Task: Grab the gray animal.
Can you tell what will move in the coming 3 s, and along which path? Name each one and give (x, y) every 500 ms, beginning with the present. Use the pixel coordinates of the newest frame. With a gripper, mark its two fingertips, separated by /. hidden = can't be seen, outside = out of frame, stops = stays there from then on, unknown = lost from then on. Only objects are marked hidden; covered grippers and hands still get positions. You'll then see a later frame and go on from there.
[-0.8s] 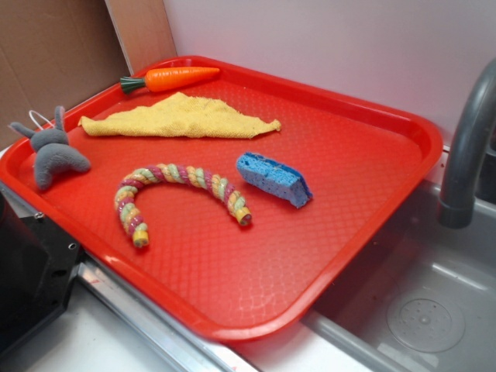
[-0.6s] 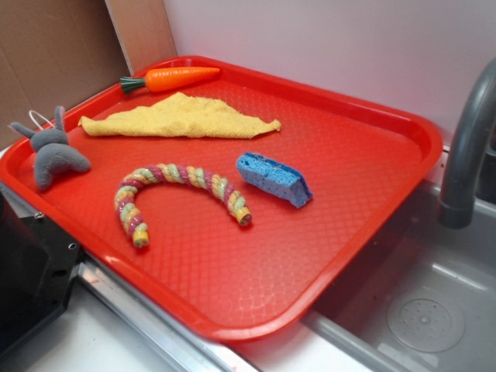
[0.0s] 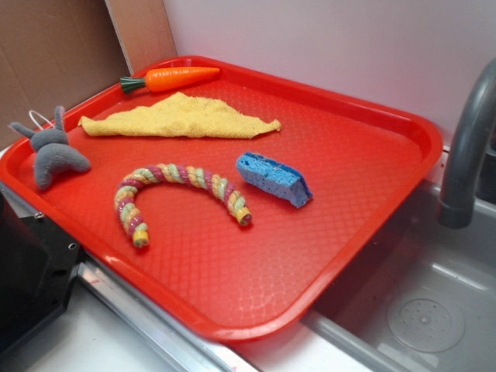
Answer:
gray plush bunny: (53, 153) (53, 153) (53, 153) (50, 153) (45, 153) (64, 95) (84, 37)
robot's right gripper: outside (10, 64)/(81, 45) (30, 117)/(92, 100) (28, 154)/(85, 145) (40, 155)/(77, 148) (46, 147)/(74, 143) (110, 60)/(137, 59)

